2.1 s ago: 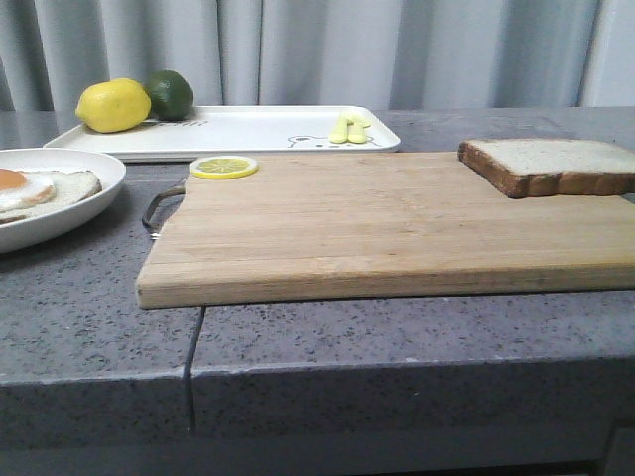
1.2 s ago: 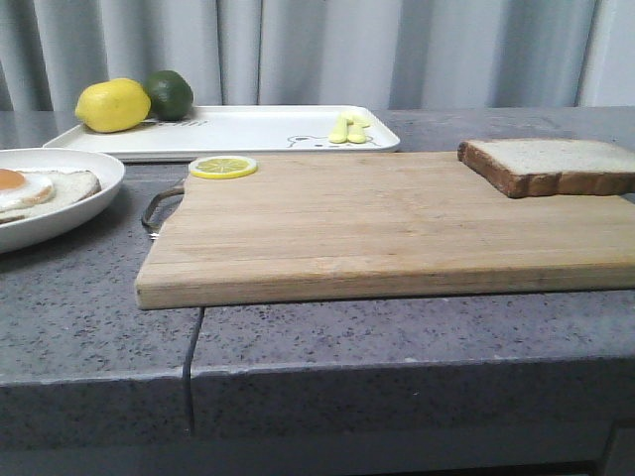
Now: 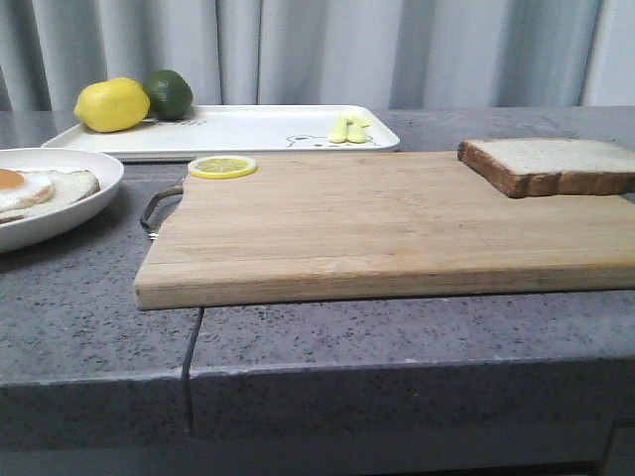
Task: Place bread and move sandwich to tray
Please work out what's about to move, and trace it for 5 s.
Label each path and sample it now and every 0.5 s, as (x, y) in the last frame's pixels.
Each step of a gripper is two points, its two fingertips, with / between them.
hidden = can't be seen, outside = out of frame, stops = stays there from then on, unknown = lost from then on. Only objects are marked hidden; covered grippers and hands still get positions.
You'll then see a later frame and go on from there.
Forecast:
white bread slice: (553, 166) (553, 166) (553, 166) (553, 166) (553, 166) (548, 162) (538, 154) (431, 90) (246, 79) (48, 85) (4, 141)
robot's right gripper: outside outside outside outside (630, 123)/outside (605, 146)/outside (613, 144)/(624, 153) (523, 35)/(530, 47) (252, 37)/(261, 52) (80, 58)/(92, 72) (52, 108)/(76, 133)

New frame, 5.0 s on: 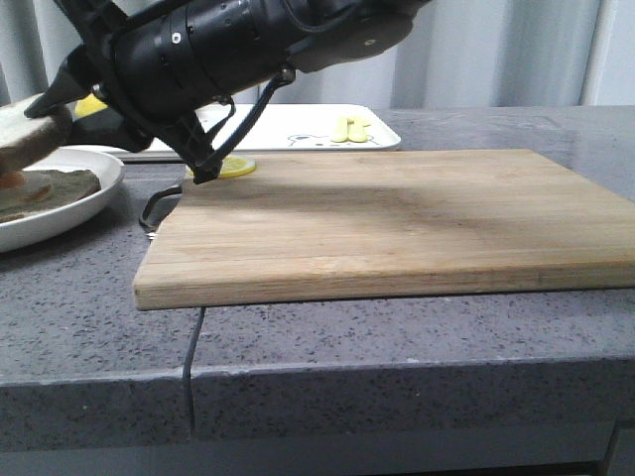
white bread slice: (4, 141) (5, 153) (5, 156) (5, 156) (5, 156) (5, 156) (7, 153) (40, 114) (116, 22) (236, 61) (238, 79)
round white plate: (6, 197) (6, 197) (6, 197) (6, 197) (6, 197) (6, 197) (9, 196) (44, 153) (124, 46) (229, 80) (230, 98)
bread slice with fried egg: (15, 193) (15, 193) (15, 193) (15, 193) (15, 193) (15, 193) (17, 193) (52, 151) (131, 45) hidden hidden
robot's left gripper: outside outside outside outside outside outside outside outside (60, 15)/(62, 13) (185, 50)/(186, 49) (195, 94)/(196, 93)
robot's right gripper: (52, 108)/(76, 133) (86, 52)/(122, 82) outside outside outside outside outside outside stops

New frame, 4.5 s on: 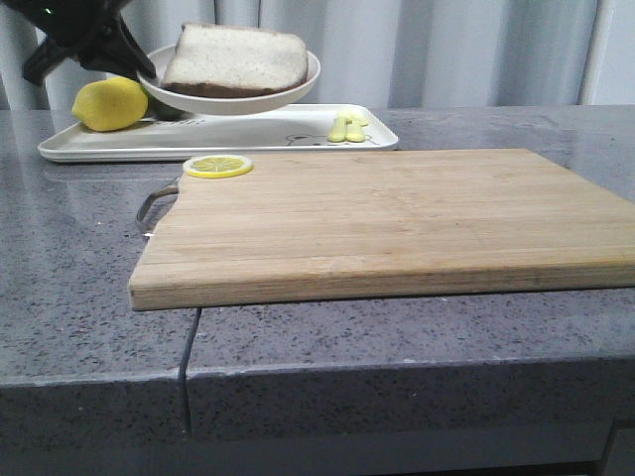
white bread slice: (236, 61) (238, 79) (239, 97) (240, 107) stops
round white plate: (229, 80) (230, 98) (231, 115) (231, 125) stops
robot's left gripper: (185, 50)/(186, 49) (195, 94)/(196, 93) (187, 100)/(201, 88) (183, 38)/(184, 38) outside outside outside outside outside outside outside

